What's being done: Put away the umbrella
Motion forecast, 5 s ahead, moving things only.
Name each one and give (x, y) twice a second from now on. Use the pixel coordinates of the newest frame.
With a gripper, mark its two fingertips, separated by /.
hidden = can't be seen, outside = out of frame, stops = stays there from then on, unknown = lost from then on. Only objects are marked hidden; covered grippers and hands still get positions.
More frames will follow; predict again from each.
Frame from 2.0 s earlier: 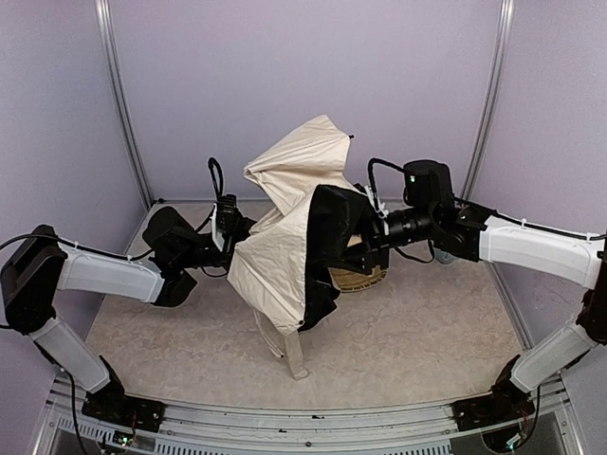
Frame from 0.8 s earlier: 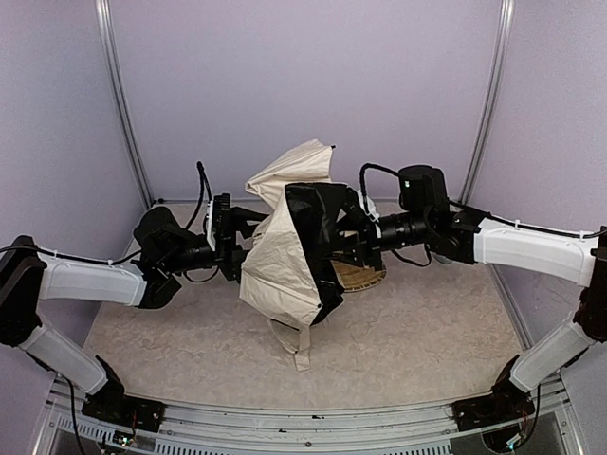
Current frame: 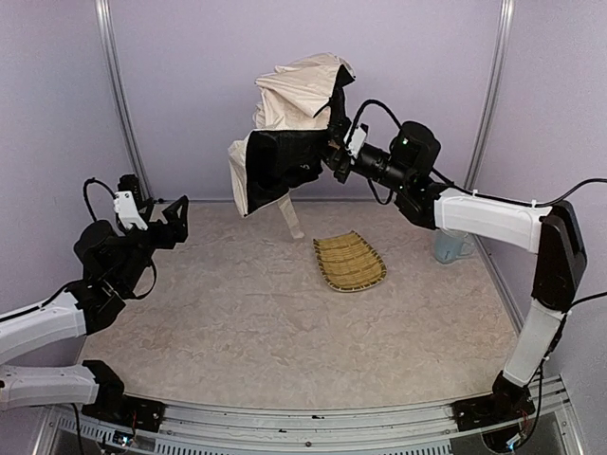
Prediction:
beige folding umbrella: (289, 131) (261, 330) (269, 330) (274, 330) (275, 330) (279, 323) (287, 281) (295, 222) (292, 240) (283, 273) (283, 292)
robot's left gripper: (152, 200)/(185, 198) (160, 216)/(190, 215) (228, 252)/(251, 270) (230, 251)/(253, 271) (217, 247)/(242, 262) (215, 248)/(241, 263) (207, 234)/(232, 251) (230, 252)/(253, 276) (256, 273)/(256, 274) (265, 243)/(265, 243) (267, 243)/(268, 244)
robot's right gripper: (303, 140)/(309, 129) (280, 323)/(279, 312) (294, 348)/(294, 311) (304, 334)/(305, 287) (300, 348)/(299, 321) (290, 339)/(290, 332) (302, 257)/(304, 250) (302, 222)/(304, 214) (305, 231)/(305, 222) (288, 311)/(286, 301) (290, 325)/(288, 316)

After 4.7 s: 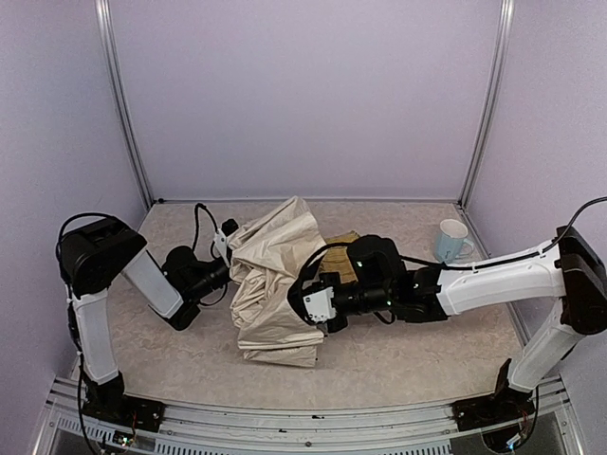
beige folding umbrella: (280, 283) (286, 300) (288, 307) (285, 309) (283, 310) (284, 311) (283, 309) (282, 284) (290, 238) (296, 226) (296, 224)
robot's left gripper: (267, 243)/(268, 244) (258, 243)/(268, 252) (209, 213)/(234, 214) (244, 254)/(257, 273) (274, 307)/(279, 330) (276, 327)/(276, 327) (281, 332)/(281, 332) (280, 330)/(280, 330) (278, 321)/(279, 325) (250, 272)/(267, 322) (233, 265)/(258, 291)
robot's right gripper: (288, 314)/(286, 304) (293, 336)/(291, 327) (297, 339)/(296, 331) (295, 341)/(294, 327) (293, 349)/(293, 307) (305, 340)/(305, 310) (299, 336)/(300, 320) (296, 310)/(298, 301) (303, 239)/(307, 232) (309, 228)/(314, 220) (308, 221)/(312, 211)

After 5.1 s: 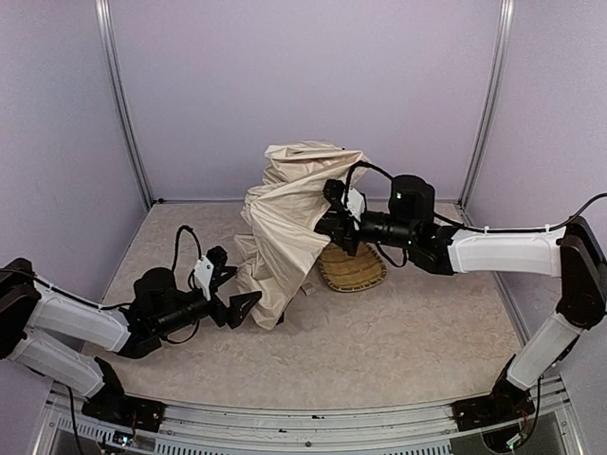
beige folding umbrella: (296, 224) (287, 242) (281, 244) (276, 292) (277, 307) (284, 311) (293, 317) (296, 316) stops
robot's left gripper: (236, 269)/(260, 293) (252, 263)/(273, 281) (254, 247)/(276, 262) (213, 288)/(238, 285) (198, 261)/(224, 260) (256, 298)/(273, 334) (279, 326)/(286, 364) (293, 328)/(298, 343) (298, 334)/(301, 343) (298, 338)/(300, 343) (299, 339)/(300, 344)
robot's right gripper: (307, 222)/(310, 212) (297, 256)/(298, 244) (293, 266)/(295, 253) (294, 323)/(294, 311) (298, 345)/(298, 335) (299, 341)/(299, 334) (305, 348)/(305, 342) (325, 344)/(326, 332) (335, 340)/(339, 309) (312, 352)/(308, 317) (307, 343)/(304, 314)

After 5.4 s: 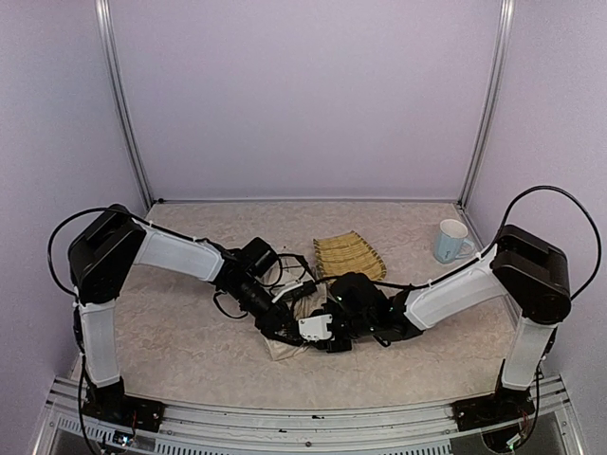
beige folding umbrella: (299, 312) (298, 305) (301, 309) (304, 318) (305, 318) (308, 320) (314, 314) stops
robot's left gripper: (297, 336)/(300, 344) (265, 282)/(273, 301) (274, 314)/(279, 350) (283, 334)/(284, 365) (287, 329)/(289, 364) (282, 322)/(284, 358) (291, 336)/(293, 347) (295, 340)/(297, 346) (296, 344)/(298, 348) (293, 341)/(295, 350) (264, 287)/(272, 320)
robot's right gripper: (308, 341)/(307, 325) (307, 336)/(307, 326) (305, 341)/(304, 335) (308, 348)/(307, 343) (312, 345)/(311, 341) (312, 344)/(311, 340) (319, 334)/(320, 322) (335, 328)/(340, 302) (317, 349)/(311, 316) (309, 343)/(305, 324) (307, 347)/(305, 333)

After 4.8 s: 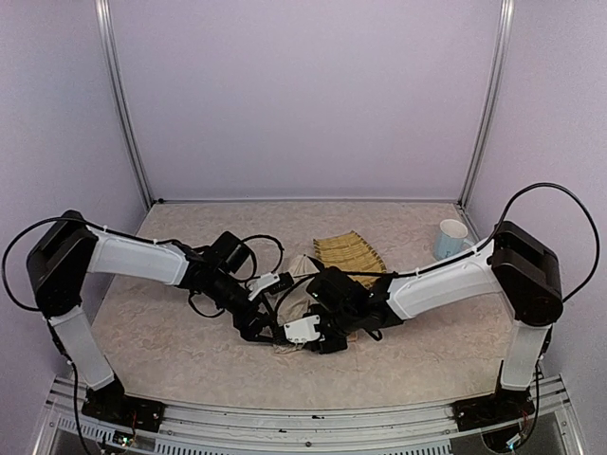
beige folding umbrella: (307, 313) (312, 314) (312, 320) (311, 327) (314, 329) (317, 324) (309, 323) (301, 321) (309, 323) stops
robot's left gripper: (276, 320)/(283, 342) (264, 285)/(269, 325) (289, 320)/(287, 356) (291, 332)/(291, 353) (293, 339)/(292, 351) (295, 339)/(296, 350) (291, 341)/(292, 352) (283, 341)/(284, 351) (297, 342)/(299, 350) stops
robot's right gripper: (308, 347)/(304, 333) (304, 343)/(302, 332) (303, 352)/(301, 345) (305, 354)/(301, 347) (320, 348)/(318, 327) (350, 318)/(362, 297) (354, 338)/(366, 328) (344, 332)/(357, 319) (327, 342)/(333, 306) (317, 351)/(312, 315) (312, 338)/(309, 316)

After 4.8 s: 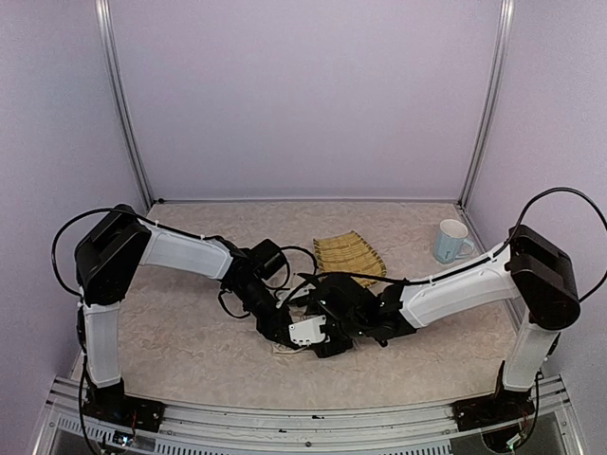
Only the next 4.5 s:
robot's left gripper: (296, 344)/(297, 350) (295, 344)/(296, 349) (289, 329)/(292, 352) (261, 283)/(276, 318) (273, 303)/(277, 331) (296, 308)/(294, 343) (305, 321)/(304, 337) (309, 325)/(310, 336) (307, 331)/(307, 338) (304, 337)/(304, 343)
robot's right gripper: (314, 344)/(309, 314) (313, 345)/(309, 314) (305, 332)/(304, 318) (311, 341)/(310, 328) (312, 341)/(311, 332) (310, 342)/(309, 335) (316, 341)/(315, 331) (341, 328)/(346, 310) (327, 355)/(326, 311) (322, 346)/(318, 320)

